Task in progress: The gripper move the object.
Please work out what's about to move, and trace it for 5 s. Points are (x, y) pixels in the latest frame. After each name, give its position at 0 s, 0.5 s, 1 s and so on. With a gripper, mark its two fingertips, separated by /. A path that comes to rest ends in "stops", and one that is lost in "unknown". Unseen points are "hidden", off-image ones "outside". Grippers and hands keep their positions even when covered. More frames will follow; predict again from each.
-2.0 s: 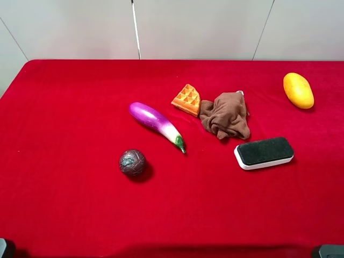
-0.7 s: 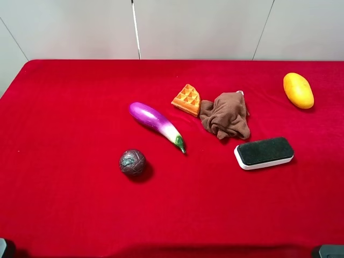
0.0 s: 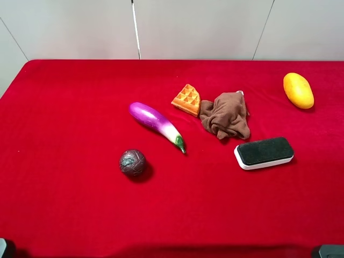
black robot gripper: outside outside outside outside outside (44, 97)/(45, 92) (79, 96)/(81, 91) (123, 100)/(125, 95) (166, 104)/(169, 99) (201, 119)/(205, 114) (234, 132)/(238, 127)

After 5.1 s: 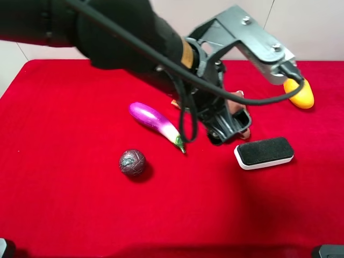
black robot gripper: (238, 134)/(242, 128) (255, 143)/(258, 138) (266, 152)/(268, 148) (271, 158)/(272, 154) (274, 163)/(274, 157) (272, 169)/(269, 155) (266, 175)/(259, 146) (263, 175)/(255, 144) (260, 175)/(252, 143) (257, 175)/(249, 142) (255, 176)/(247, 141)

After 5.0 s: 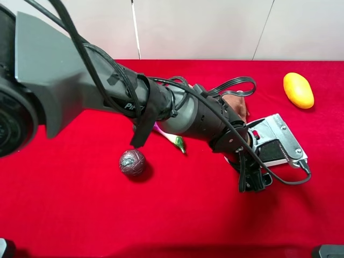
black and white board eraser: (264, 153) (264, 153) (264, 154) (263, 154) (264, 151) (260, 146) (255, 131) (250, 112) (235, 87) (207, 60) (184, 51)
black robot gripper: (255, 176)/(247, 141) (256, 177)/(247, 141) (256, 175)/(247, 143) (257, 173)/(248, 145) (259, 170)/(249, 142) (261, 163)/(249, 136) (259, 146)/(246, 120) (255, 125)/(242, 101) (241, 97)/(228, 76) (216, 68)/(202, 52) (192, 59)/(178, 44)

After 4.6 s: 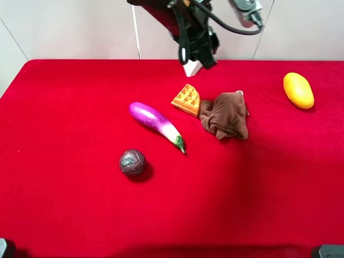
black and white board eraser: (201, 55) (179, 50) (158, 45) (150, 44) (146, 52) (140, 65) (134, 77) (131, 82) (124, 101) (120, 107) (119, 108)
purple toy eggplant: (157, 124) (157, 124) (157, 124) (157, 124) (157, 124) (157, 124) (157, 124) (157, 124) (162, 128) stops
black robot gripper: (210, 62)/(196, 47) (187, 58)/(174, 43) (164, 53)/(151, 40) (155, 57)/(143, 38) (152, 70)/(141, 45) (145, 83)/(135, 56) (139, 94)/(129, 67) (134, 100)/(126, 72) (124, 121)/(115, 93) (119, 129)/(109, 100) (118, 130)/(109, 101)

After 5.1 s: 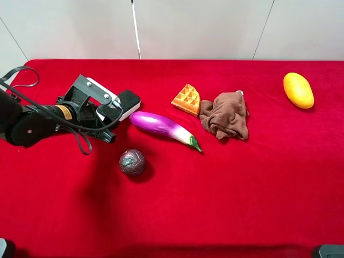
black robot gripper: (118, 130)/(109, 101) (118, 130)/(109, 101) (118, 130)/(109, 103) (119, 129)/(111, 109) (115, 121)/(110, 106) (108, 109)/(107, 97) (102, 97)/(103, 89) (73, 100)/(75, 94) (31, 124)/(34, 119) outside outside

